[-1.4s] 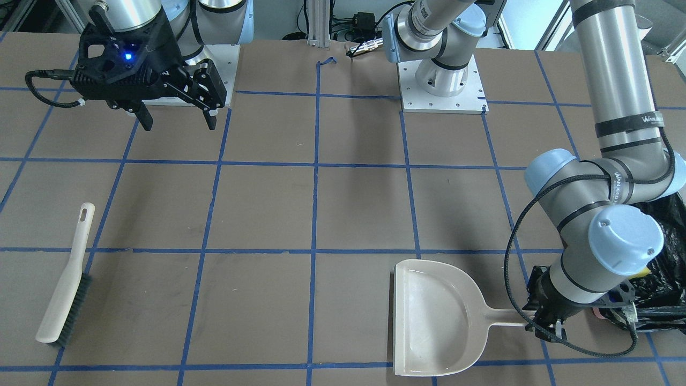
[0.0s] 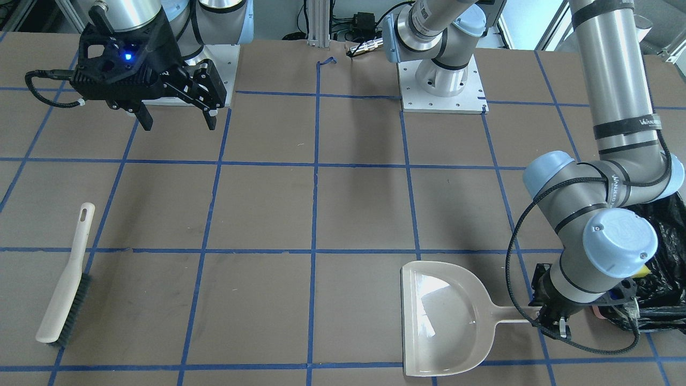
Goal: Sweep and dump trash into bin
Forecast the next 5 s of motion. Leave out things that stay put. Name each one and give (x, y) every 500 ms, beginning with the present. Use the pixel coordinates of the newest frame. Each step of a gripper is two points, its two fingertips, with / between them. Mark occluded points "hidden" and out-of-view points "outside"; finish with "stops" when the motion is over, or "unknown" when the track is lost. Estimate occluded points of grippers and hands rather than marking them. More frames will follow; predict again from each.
robot's left gripper: (533, 309)/(536, 324) (533, 306)/(536, 322) (529, 300)/(532, 316) (529, 296)/(533, 314) (538, 291)/(544, 317) (562, 284)/(565, 318) (579, 258)/(558, 295) (545, 240)/(507, 262) (517, 212)/(472, 226) (506, 178)/(460, 188) (502, 170)/(455, 174)

